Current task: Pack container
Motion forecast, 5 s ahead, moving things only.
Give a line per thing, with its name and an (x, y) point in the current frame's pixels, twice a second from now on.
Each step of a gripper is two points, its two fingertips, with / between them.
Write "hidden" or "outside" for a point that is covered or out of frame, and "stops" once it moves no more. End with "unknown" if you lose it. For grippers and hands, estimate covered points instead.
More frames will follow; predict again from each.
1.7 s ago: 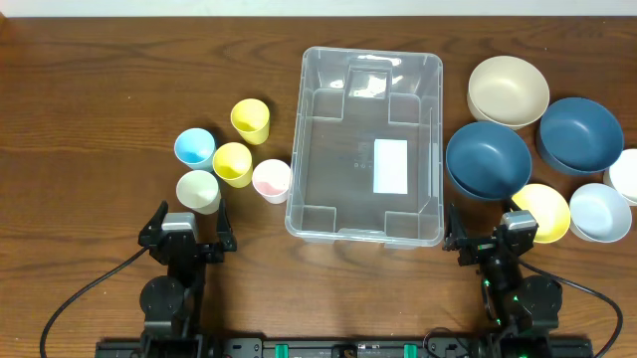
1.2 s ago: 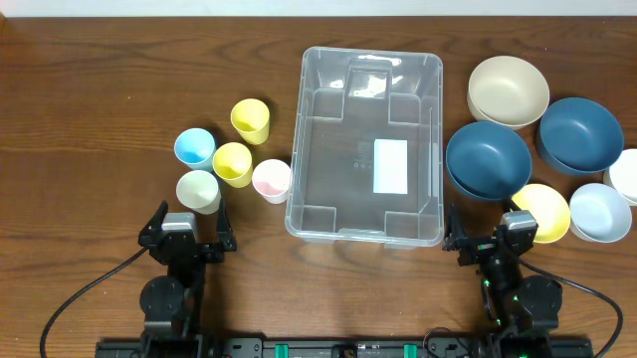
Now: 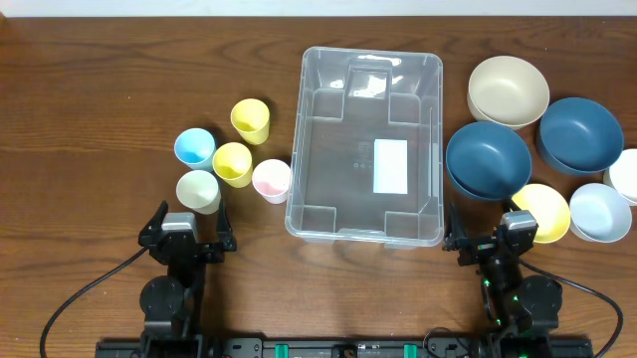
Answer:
robot's right gripper: (449, 202)/(500, 194) (442, 203)/(485, 197) (439, 204)/(484, 193) (444, 186)/(492, 181) (443, 155)/(493, 155) (500, 154)/(544, 180) (513, 160)/(544, 200) (501, 176)/(517, 221) (489, 172)/(502, 218) (480, 176)/(491, 210) (486, 193)/(487, 196)

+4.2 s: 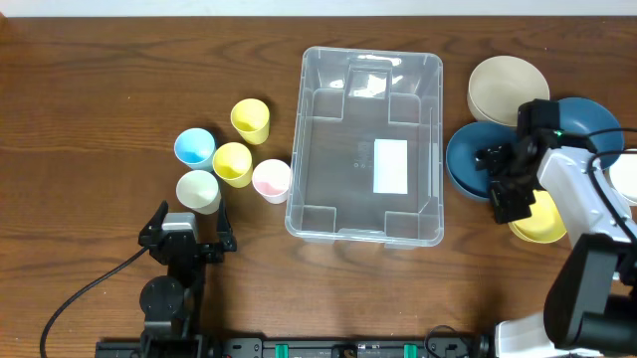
large dark blue bowl: (488, 161) (484, 158) (480, 154) (485, 145) (538, 105) (438, 80) (351, 76) (353, 96) (353, 105) (353, 114) (353, 117)
robot's right gripper: (480, 170)/(494, 215) (484, 186)/(489, 203) (486, 191)/(486, 191) (497, 181)/(497, 181) (542, 143)/(542, 143) (441, 108)/(441, 108) (383, 97)/(383, 97) (384, 122)/(384, 122) (383, 132)/(383, 132) (378, 130)/(389, 137) (372, 109)/(395, 122)

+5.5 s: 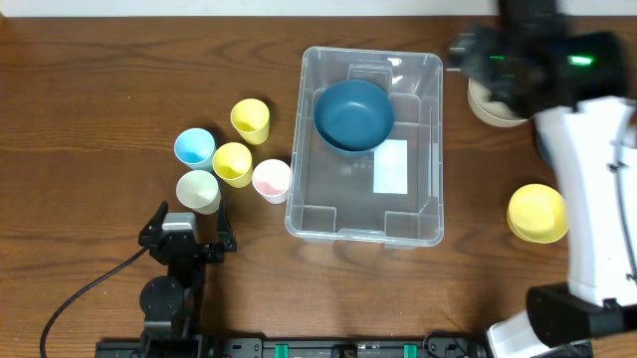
large cream bowl: (509, 89) (509, 89) (509, 89) (509, 89) (509, 89) (503, 90) (499, 81) (490, 42) (411, 21) (338, 64) (339, 83)
robot's right gripper: (465, 51)/(514, 86) (533, 85)/(569, 127) (500, 106)/(522, 147) (495, 103)/(506, 145) (495, 111)/(503, 145) (498, 121)/(503, 140) (501, 128)/(501, 128) (546, 50)/(546, 50) (413, 32)/(413, 32) (374, 82)/(374, 82) (377, 103)/(377, 103)

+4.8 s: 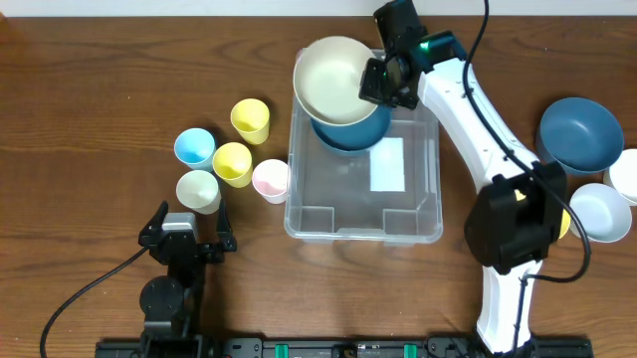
large cream bowl: (337, 82) (342, 86) (342, 91) (345, 108) stops
large dark blue bowl: (579, 136) (579, 136) (579, 136) (579, 136) (579, 136) (579, 136) (579, 136) (579, 136) (578, 139) (574, 126) (566, 90)
small pale grey-blue bowl: (600, 213) (600, 213) (600, 213) (600, 213) (600, 213) (600, 213) (600, 213) (600, 213) (601, 218) (603, 222) (603, 225)
robot's right gripper: (374, 100)/(374, 100) (383, 103)/(384, 104) (378, 106)/(381, 107) (362, 105)/(393, 117) (383, 67)/(430, 83) (560, 64)/(599, 108) (534, 97)/(572, 128) (522, 116)/(565, 137) (524, 134)/(549, 146) (542, 138)/(542, 138) (541, 108)/(541, 108)

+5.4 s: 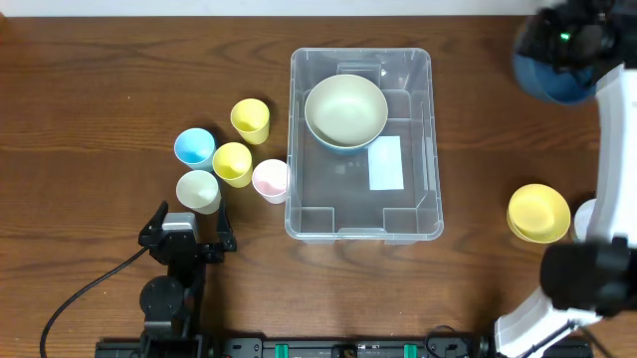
large dark blue bowl: (559, 61) (405, 70) (361, 88) (354, 96) (349, 103) stops
robot's right gripper: (511, 31)/(511, 31) (341, 70)/(341, 70) (321, 108)/(321, 108) (318, 108)/(322, 106) (309, 107)/(335, 95) (321, 108)/(321, 108) (320, 116)/(320, 116) (316, 120)/(316, 120) (312, 112)/(312, 112) (314, 111)/(315, 111) (316, 104)/(316, 104)

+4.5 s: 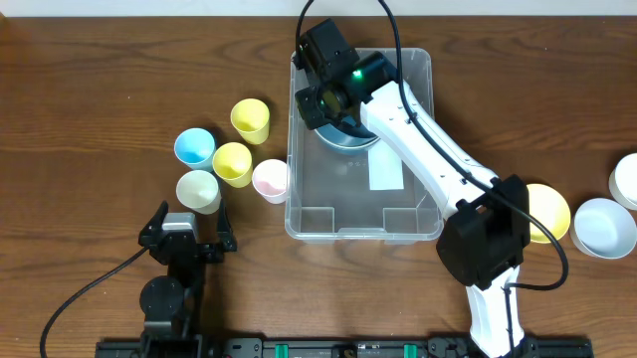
robot's right gripper: (314, 111)/(315, 111) (316, 104)/(316, 104) (321, 106)/(321, 106) (321, 108)/(321, 108) (322, 115)/(322, 115) (320, 116)/(320, 116) (321, 129)/(321, 129) (327, 105)/(352, 99) (441, 73)/(502, 84) (508, 124)/(563, 153) (496, 171)/(540, 201)

